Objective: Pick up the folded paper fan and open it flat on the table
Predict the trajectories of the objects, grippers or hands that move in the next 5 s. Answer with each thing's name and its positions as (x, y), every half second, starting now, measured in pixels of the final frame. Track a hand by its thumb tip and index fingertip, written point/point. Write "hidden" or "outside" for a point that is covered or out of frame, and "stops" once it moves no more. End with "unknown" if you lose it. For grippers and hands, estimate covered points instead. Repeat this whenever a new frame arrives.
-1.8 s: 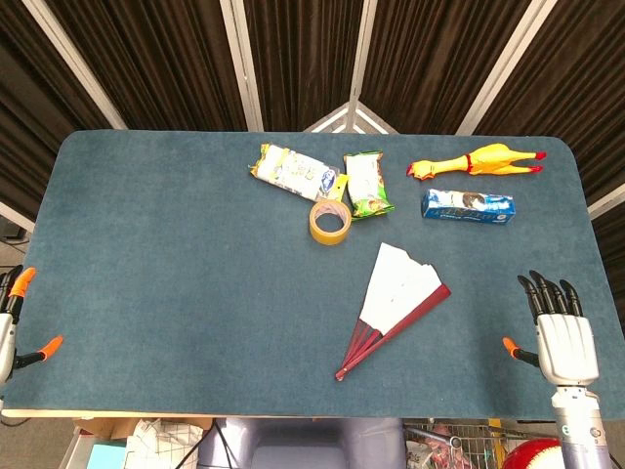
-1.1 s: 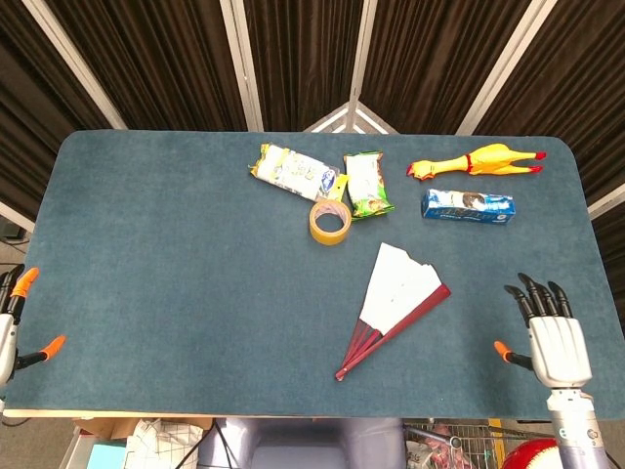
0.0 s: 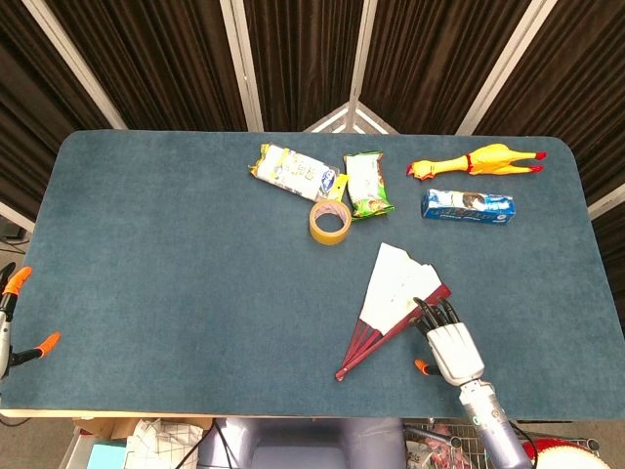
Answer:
white paper fan with red ribs: (394, 300) (394, 300) (394, 300) (393, 298) (393, 295) (394, 293) (396, 292) (405, 292) (402, 280) (380, 258) (329, 258)
left robot hand: (59, 334)/(29, 268) (61, 333)/(34, 269) (64, 333)/(39, 271) (64, 334)/(40, 271) (64, 335)/(40, 271) (65, 335)/(41, 272) (67, 335)/(43, 272) (69, 336)/(48, 273) (81, 334)/(62, 272) (113, 331)/(96, 265) (155, 324)/(139, 255)
right robot hand: (416, 362)/(410, 321) (401, 344)/(397, 314) (396, 337)/(394, 314) (394, 332)/(392, 314) (392, 329)/(392, 315) (392, 327)/(392, 316) (394, 327)/(393, 317) (396, 318)/(397, 308) (394, 290)/(398, 281) (373, 259)/(378, 250) (317, 258)/(321, 248)

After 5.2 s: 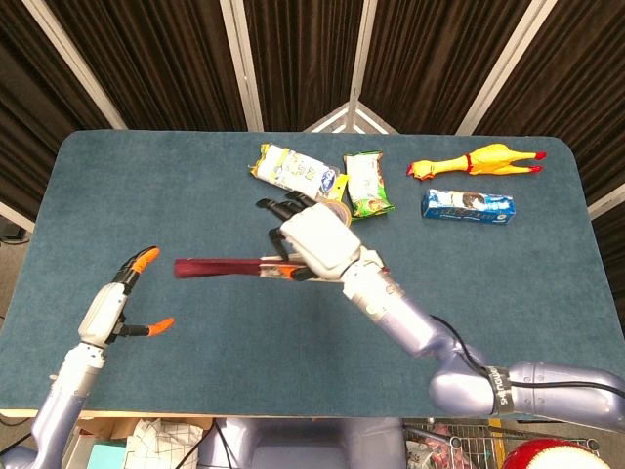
white paper fan with red ribs: (295, 268) (244, 295) (238, 300) (247, 298) (252, 297) (262, 292) (271, 289) (274, 289) (270, 297) (261, 294) (264, 269)
left robot hand: (173, 320)/(158, 249) (207, 329)/(199, 261) (233, 336)/(221, 275) (239, 329)/(231, 266) (248, 324)/(240, 264) (258, 311)/(249, 261) (270, 310)/(261, 262) (281, 311)/(271, 268) (289, 314)/(278, 283) (276, 310)/(274, 282) (263, 290)/(251, 271)
right robot hand: (281, 269)/(285, 259) (232, 301)/(236, 291) (227, 307)/(232, 296) (236, 305)/(240, 294) (242, 304)/(246, 293) (252, 298)/(257, 288) (260, 294)/(266, 284) (264, 296)/(270, 286) (259, 304)/(266, 293) (261, 296)/(270, 288) (292, 269)/(302, 261)

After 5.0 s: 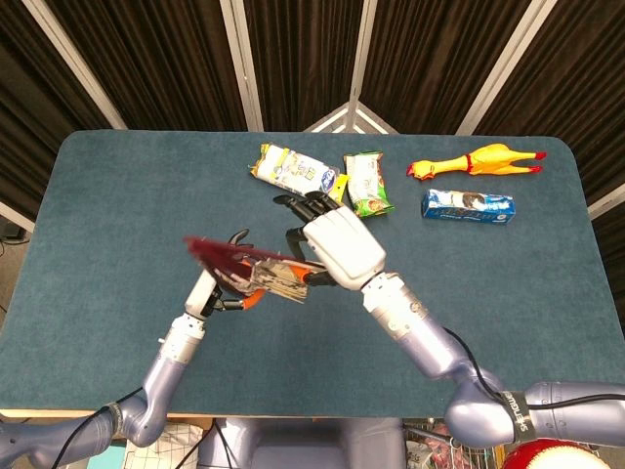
white paper fan with red ribs: (264, 269) (284, 250) (317, 238) (339, 222) (352, 217) (357, 221) (356, 233) (381, 244) (384, 245) (386, 247) (391, 248)
left robot hand: (263, 290)/(251, 271) (241, 279)/(226, 259) (215, 282)/(213, 268) (210, 271)/(207, 260) (213, 271)/(209, 262) (213, 271)/(210, 265) (214, 272)/(211, 267) (221, 268)/(232, 232) (218, 269)/(227, 227) (188, 278)/(185, 240) (139, 288)/(127, 248)
right robot hand: (292, 269)/(302, 261) (327, 244)/(337, 235) (362, 239)/(365, 226) (392, 238)/(396, 222) (423, 238)/(427, 225) (431, 246)/(436, 234) (429, 260)/(434, 248) (441, 271)/(443, 261) (442, 274)/(445, 264) (442, 278)/(445, 264) (447, 280)/(448, 262)

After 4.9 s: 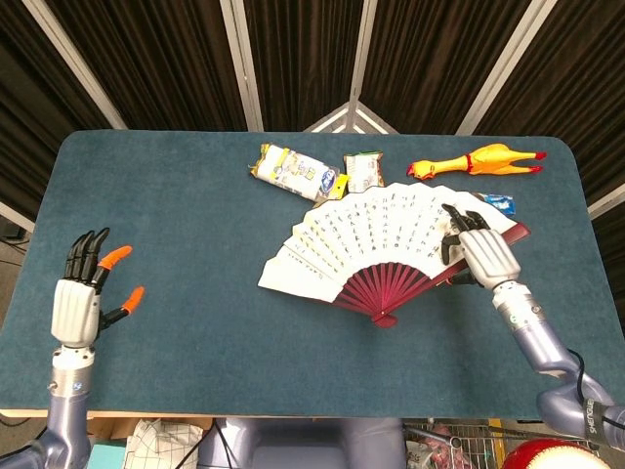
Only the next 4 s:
white paper fan with red ribs: (390, 248) (394, 248) (403, 253) (410, 250) (425, 261) (433, 273) (417, 286) stops
left robot hand: (143, 287)/(131, 248) (124, 290)/(111, 247) (123, 289)/(110, 245) (125, 291)/(112, 247) (127, 292)/(114, 248) (127, 292)/(114, 248) (126, 292)/(113, 248) (117, 296)/(107, 252) (91, 312)/(80, 266)
right robot hand: (445, 280)/(446, 263) (456, 278)/(456, 260) (467, 280)/(463, 260) (475, 271)/(473, 211) (496, 284)/(485, 213) (509, 301)/(487, 236) (509, 308)/(484, 251) (488, 303)/(476, 241) (494, 326)/(502, 266)

